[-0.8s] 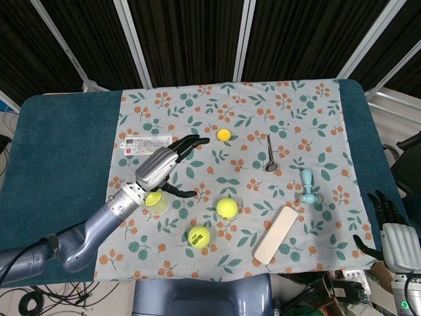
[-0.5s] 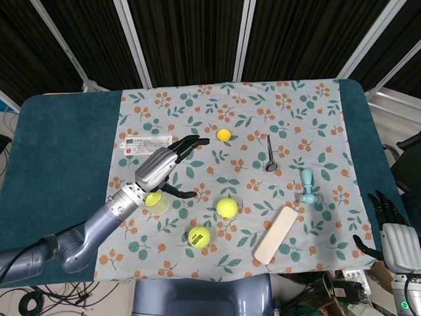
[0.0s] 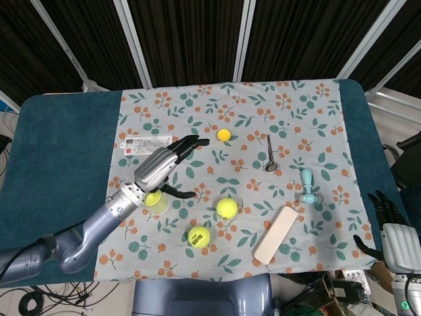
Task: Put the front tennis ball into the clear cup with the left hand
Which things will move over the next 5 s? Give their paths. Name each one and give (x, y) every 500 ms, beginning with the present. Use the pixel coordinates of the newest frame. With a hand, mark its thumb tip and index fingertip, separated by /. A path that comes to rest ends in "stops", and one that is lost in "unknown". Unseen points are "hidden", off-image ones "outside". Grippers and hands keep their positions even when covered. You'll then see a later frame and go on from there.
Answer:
yellow tennis ball with black lettering: (199, 237) (199, 237) (199, 237) (199, 237) (199, 237) (199, 237) (198, 237) (201, 229) (204, 217) (192, 197) (156, 183)
left robot hand: (195, 194)/(210, 142) (193, 209)/(212, 159) (186, 246)/(218, 200) (188, 259)/(220, 219) (188, 261)/(219, 224) (191, 261)/(221, 226) (195, 252)/(216, 230) (201, 241)/(215, 225) (205, 230)/(218, 212) (195, 211)/(208, 190) (160, 197)/(171, 175)

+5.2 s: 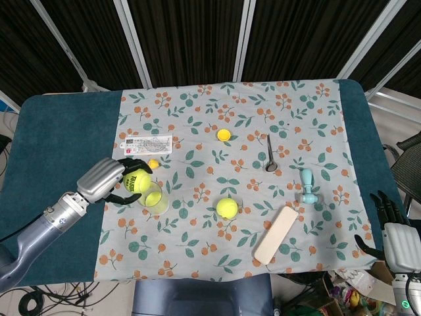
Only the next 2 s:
yellow tennis ball with black lettering: (137, 181) (142, 189) (147, 194) (151, 197) (151, 196)
left robot hand: (141, 195)/(152, 172) (145, 202)/(157, 182) (146, 209)/(162, 179) (132, 209)/(150, 167) (114, 203)/(130, 159)

